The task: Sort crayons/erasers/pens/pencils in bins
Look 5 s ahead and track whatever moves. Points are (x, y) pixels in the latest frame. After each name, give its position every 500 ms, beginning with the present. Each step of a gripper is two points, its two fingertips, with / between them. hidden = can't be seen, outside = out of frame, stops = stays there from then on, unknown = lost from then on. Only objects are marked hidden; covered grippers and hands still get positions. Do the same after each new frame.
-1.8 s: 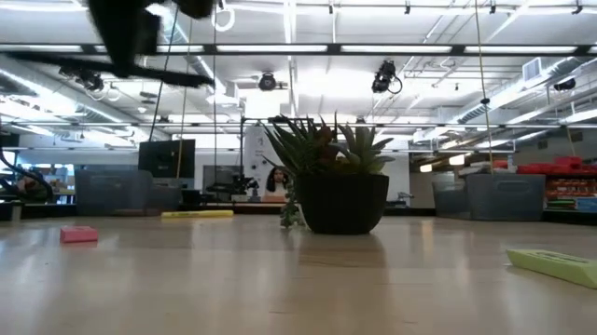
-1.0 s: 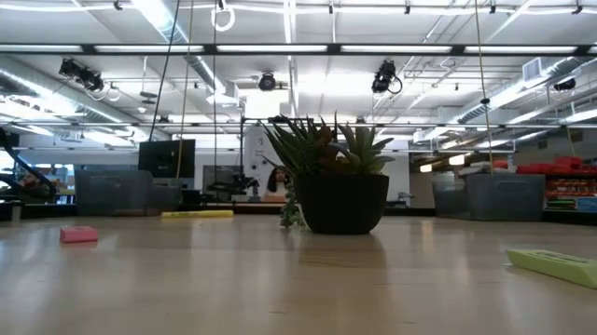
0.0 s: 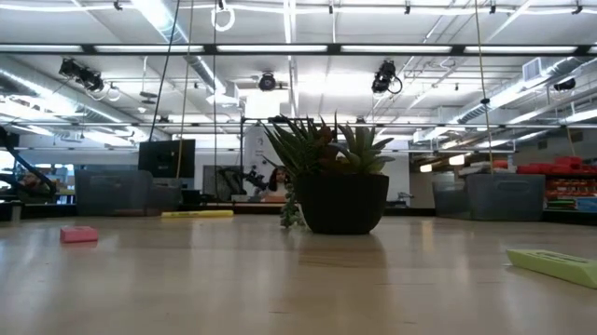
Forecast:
black pen: hidden hidden hidden hidden hidden hidden hidden (256, 185) (223, 107) (107, 53) (26, 23)
robot's left gripper: outside (181, 49)/(204, 33) (281, 120)/(294, 107) (284, 183)/(302, 176) (287, 201)/(306, 197) (286, 221)/(306, 218) (274, 224)/(281, 224) (267, 193)/(269, 193) (243, 106)/(244, 105) (135, 46)/(136, 44) outside

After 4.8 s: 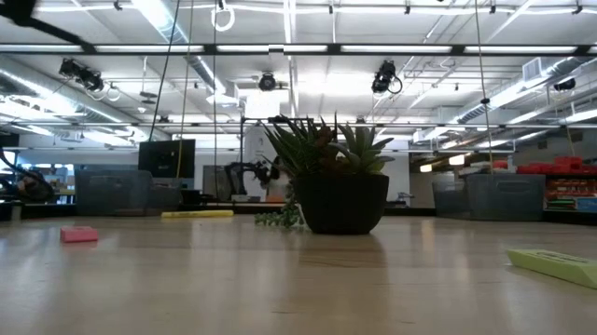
pink eraser: (79, 234) (79, 234) (79, 234) (79, 234) (79, 234) (79, 234) (79, 234) (79, 234) (79, 234) (83, 234) (105, 219)
robot's left gripper: (17, 19)/(20, 17) outside outside outside outside (131, 81)/(104, 48) (127, 141)/(63, 126) (132, 175)/(44, 168) (114, 230)/(19, 235) (111, 237)/(41, 242) (97, 238)/(58, 240)

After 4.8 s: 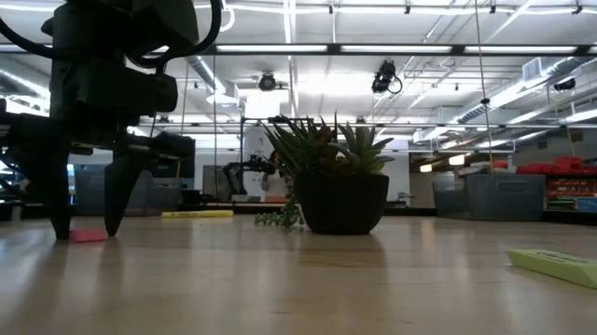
pink eraser: (88, 234) (131, 195) (175, 155) (223, 107) hidden hidden hidden hidden hidden (442, 101) (453, 115)
robot's left gripper: (102, 238)/(53, 241) (91, 235)/(70, 236) (142, 183)/(125, 181) (265, 67)/(260, 61) outside outside outside outside outside outside outside
robot's right gripper: outside outside outside outside outside outside outside outside outside (413, 74)/(415, 75) (469, 124)/(472, 124)

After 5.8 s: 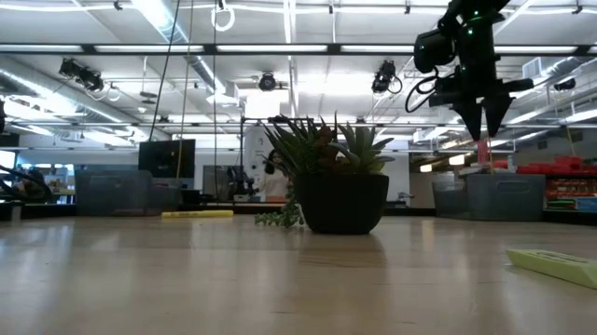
robot's left gripper: outside outside outside (257, 2)/outside outside outside outside stops
robot's right gripper: (478, 140)/(493, 137) (472, 140)/(492, 137) (469, 90)/(486, 104) outside/(534, 24) outside outside outside outside outside outside outside

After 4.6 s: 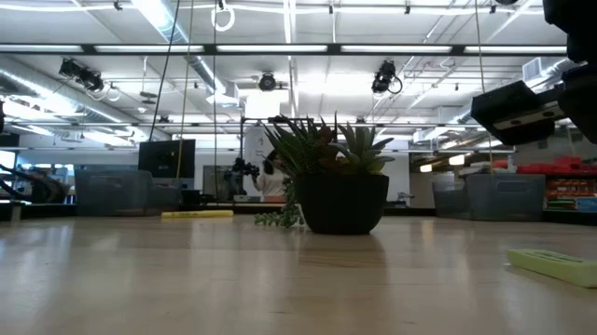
orange pencil with pink cap: hidden hidden hidden hidden hidden (511, 146) (426, 205) (397, 230) stops
yellow-green eraser: (556, 267) (556, 267) (556, 267) (556, 267) (556, 267) (530, 263) (523, 262) stops
robot's right gripper: outside outside outside outside outside (592, 223)/(584, 223) outside outside (488, 153)/(474, 159) (517, 207)/(500, 206) (503, 221)/(488, 218)

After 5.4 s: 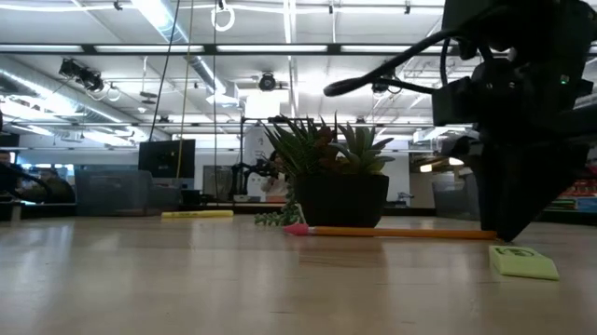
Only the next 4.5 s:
orange pencil with pink cap: (396, 233) (388, 233) (381, 233) (374, 228) (369, 201) (373, 206) (384, 236) stops
robot's right gripper: (504, 238)/(489, 234) (510, 255)/(498, 251) (503, 254)/(500, 254) (478, 222)/(477, 222) (457, 152)/(457, 152) (445, 110)/(445, 110) (412, 16)/(412, 17) (527, 167)/(502, 174) (501, 186)/(482, 190) (376, 31)/(373, 48)

